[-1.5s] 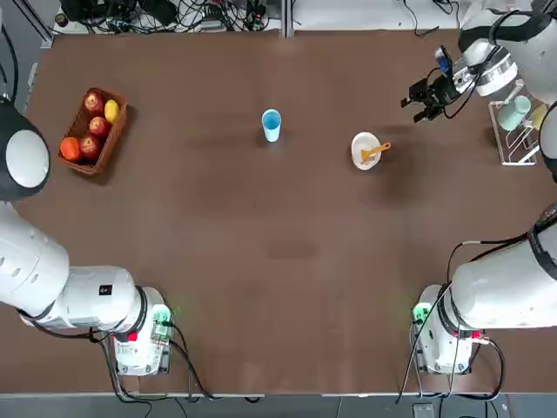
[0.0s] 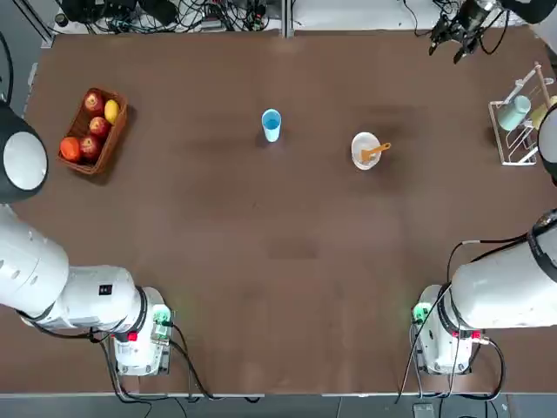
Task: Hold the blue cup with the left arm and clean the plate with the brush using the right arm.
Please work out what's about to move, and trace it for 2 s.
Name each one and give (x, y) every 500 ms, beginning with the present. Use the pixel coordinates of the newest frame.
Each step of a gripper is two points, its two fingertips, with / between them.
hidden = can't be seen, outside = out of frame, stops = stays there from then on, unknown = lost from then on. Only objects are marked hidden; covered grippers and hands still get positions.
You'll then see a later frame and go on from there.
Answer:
right gripper: (430, 54)/(455, 63) (436, 35)/(464, 43) outside outside outside

